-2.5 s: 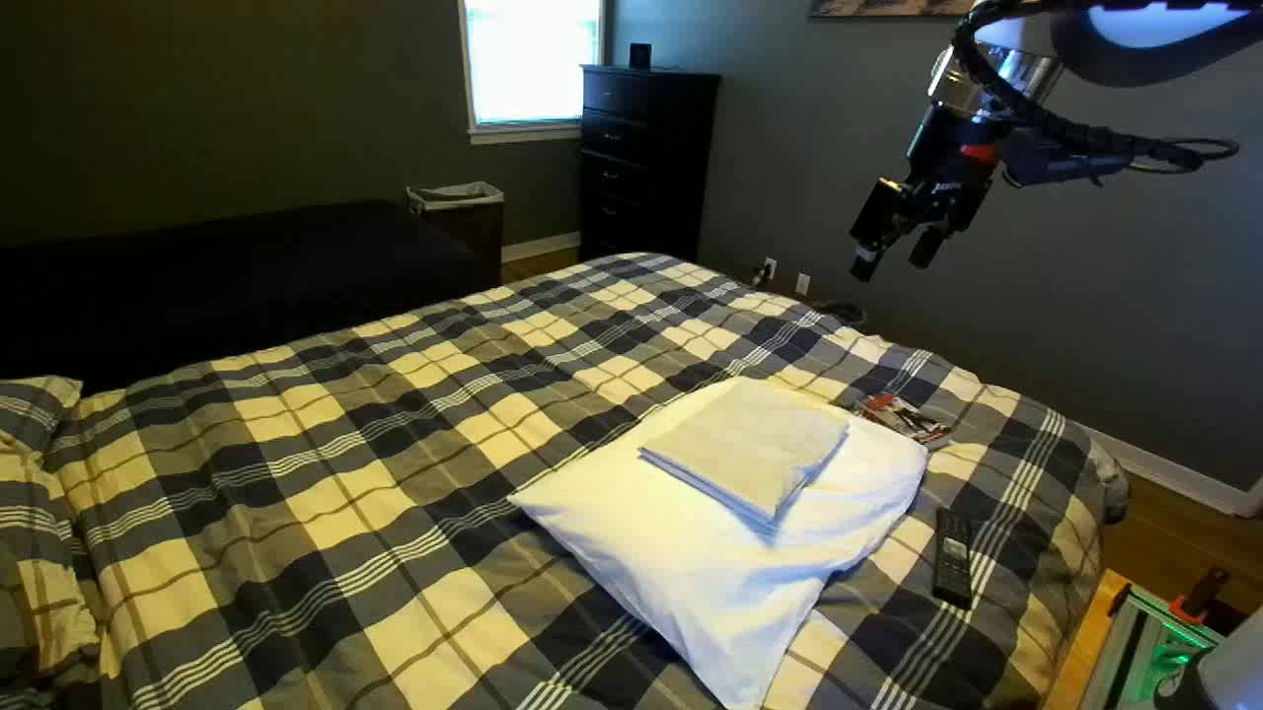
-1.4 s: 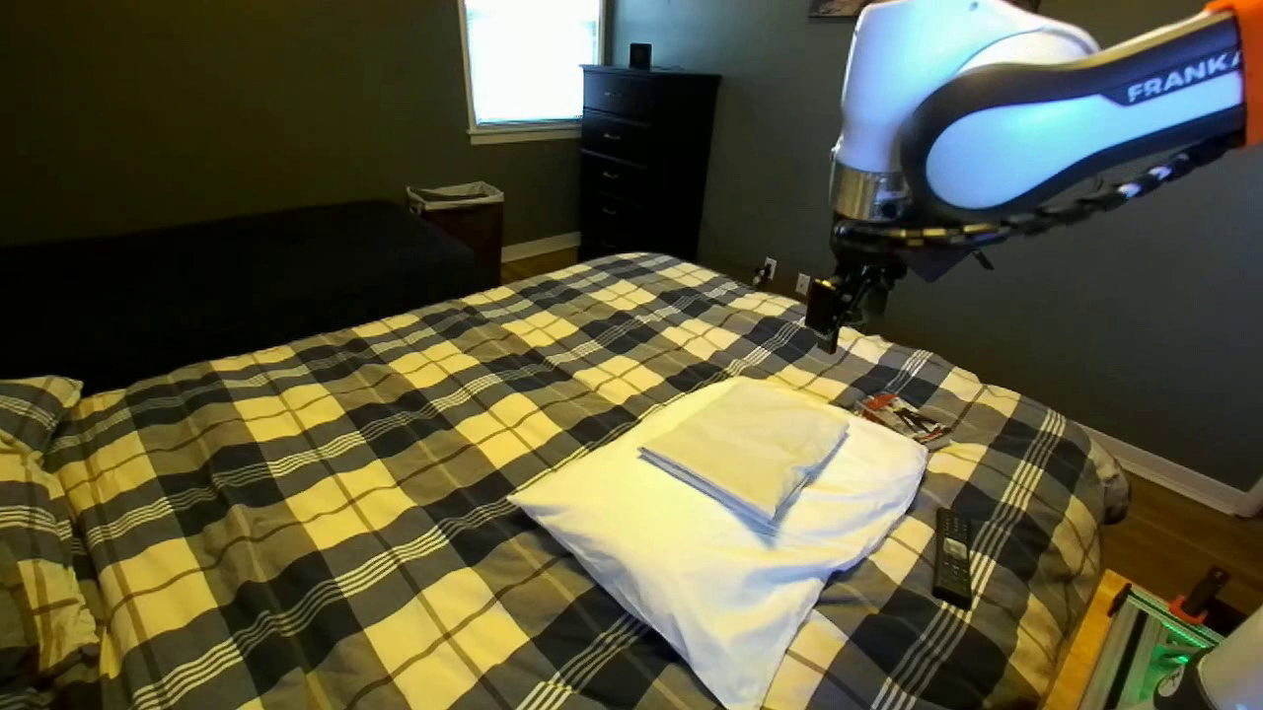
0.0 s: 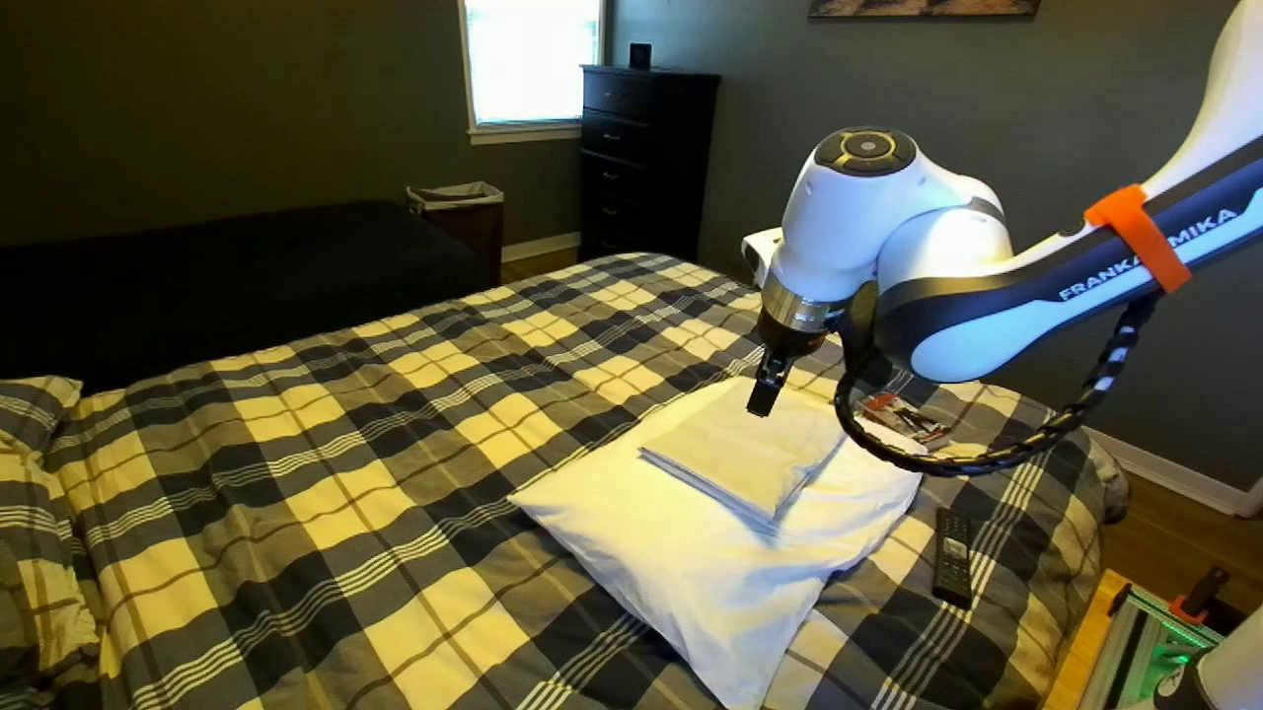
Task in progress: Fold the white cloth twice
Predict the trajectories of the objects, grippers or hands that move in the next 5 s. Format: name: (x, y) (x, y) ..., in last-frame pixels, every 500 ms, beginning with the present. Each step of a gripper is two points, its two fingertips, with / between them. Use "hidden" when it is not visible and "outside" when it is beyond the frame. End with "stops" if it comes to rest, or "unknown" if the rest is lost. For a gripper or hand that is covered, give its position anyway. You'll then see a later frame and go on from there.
gripper: (775, 360)/(757, 410) (780, 412)/(766, 463) (795, 447)/(775, 497) (778, 455)/(761, 506) (765, 470)/(756, 524) (763, 477)/(757, 529) (764, 490)/(761, 518) (771, 484)/(771, 486) (771, 475)/(771, 477) (778, 440)/(778, 442) (782, 401)/(781, 403)

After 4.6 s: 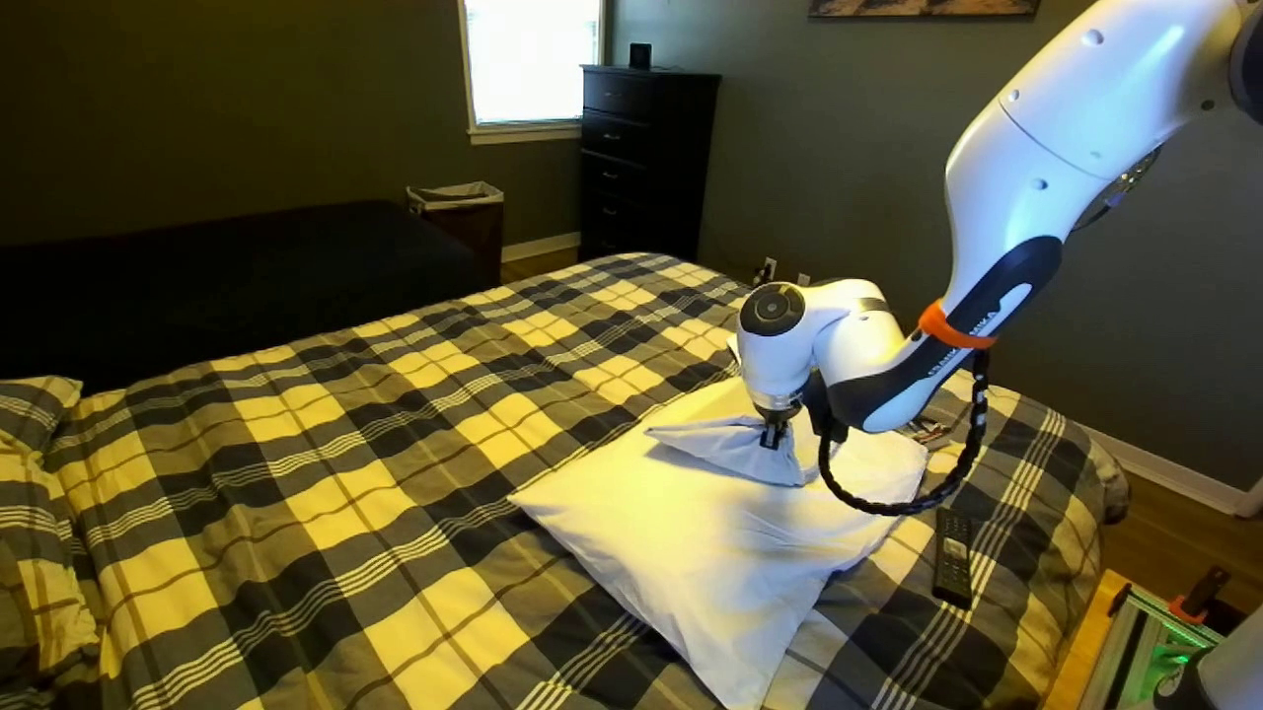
white folded cloth: (748, 434) (749, 428) (752, 423) (754, 415) stops
gripper: (779, 430)/(779, 432) (781, 402)/(781, 404) (786, 397)/(785, 399) (788, 375)/(788, 377) (776, 379)/(776, 381) (779, 378)/(778, 380) (773, 376)/(773, 377) (765, 374)/(765, 376) (758, 373)/(757, 375) (757, 369)/(753, 382) (759, 350)/(749, 382)

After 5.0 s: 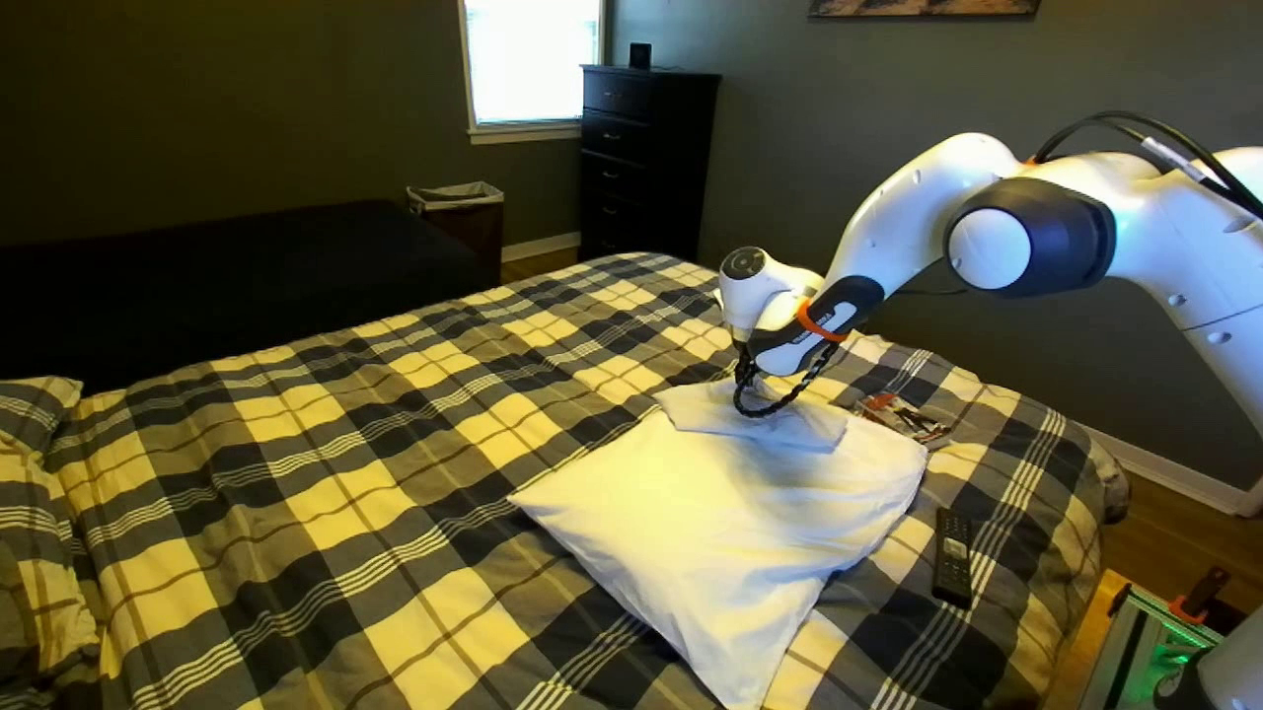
gripper: (759, 350)/(749, 382) (790, 359)/(770, 389) (841, 377)/(809, 398) (875, 405)/(835, 413) (872, 412)/(832, 413) (870, 418)/(830, 418) (871, 420)/(833, 421) (856, 424)/(830, 424) (857, 425)/(824, 425) (842, 427)/(829, 426) (836, 424)/(833, 424)

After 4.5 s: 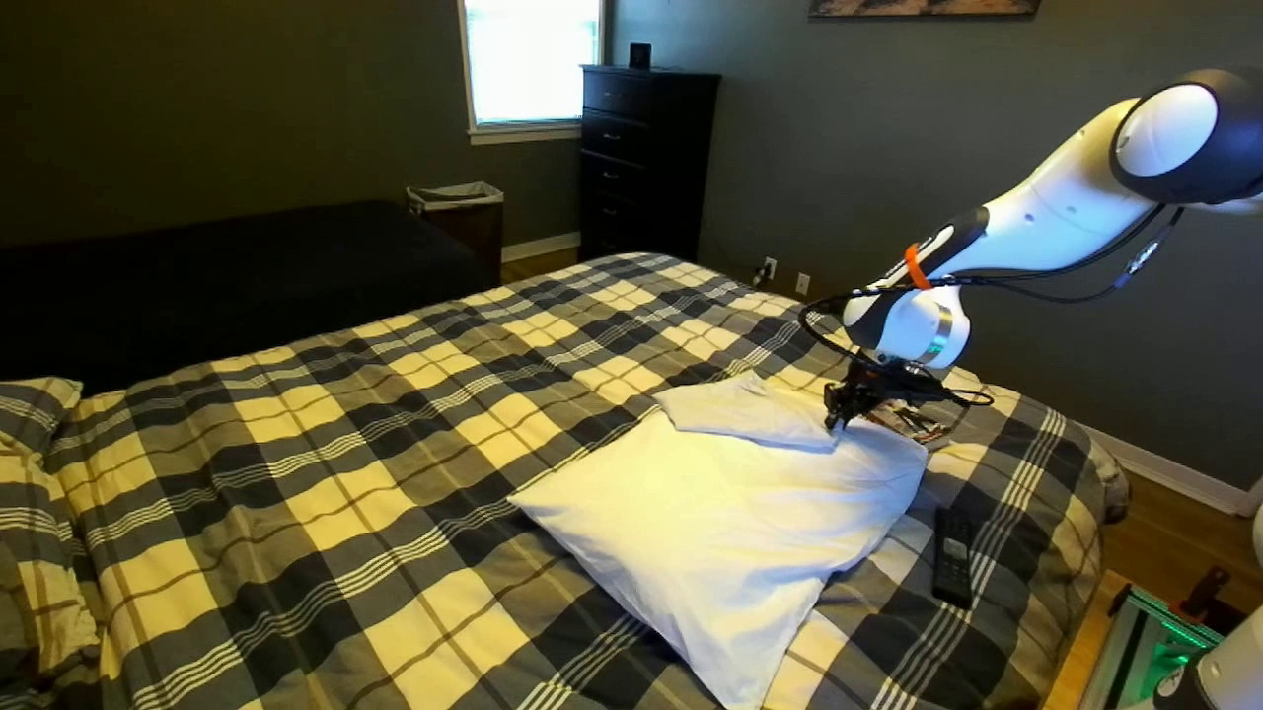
white folded cloth: (750, 410) (771, 412) (793, 413) (804, 414) (794, 413) (784, 412) (774, 412) (765, 412) (760, 412) stops
gripper: (841, 427)/(830, 426) (836, 424)/(834, 424) (873, 415)/(871, 415) (894, 398)/(892, 399) (850, 377)/(848, 378) (816, 368)/(814, 369) (787, 371)/(785, 372) (762, 374)/(760, 375) (743, 383)/(741, 384) (736, 384)/(734, 385) (726, 386)/(724, 387)

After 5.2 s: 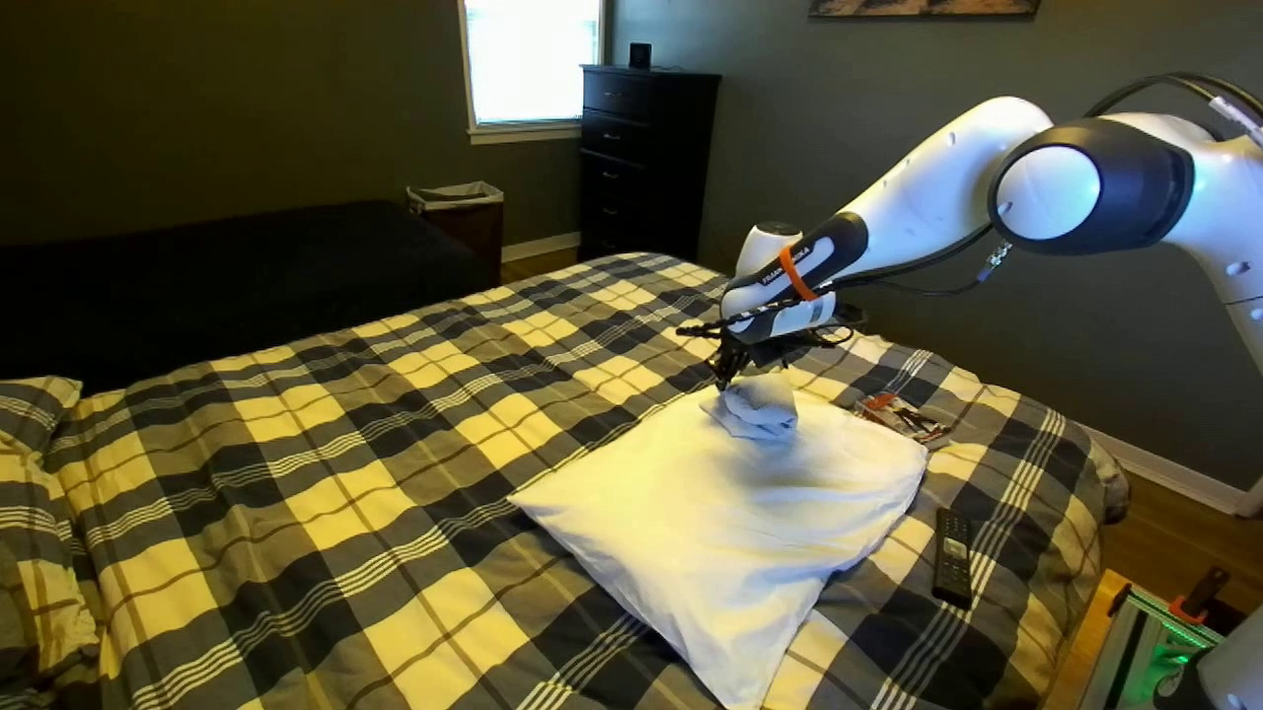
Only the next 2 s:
gripper: (724, 388)/(722, 388) (729, 380)/(712, 388) (742, 358)/(711, 370) (767, 345)/(734, 358) (807, 340)/(772, 356)

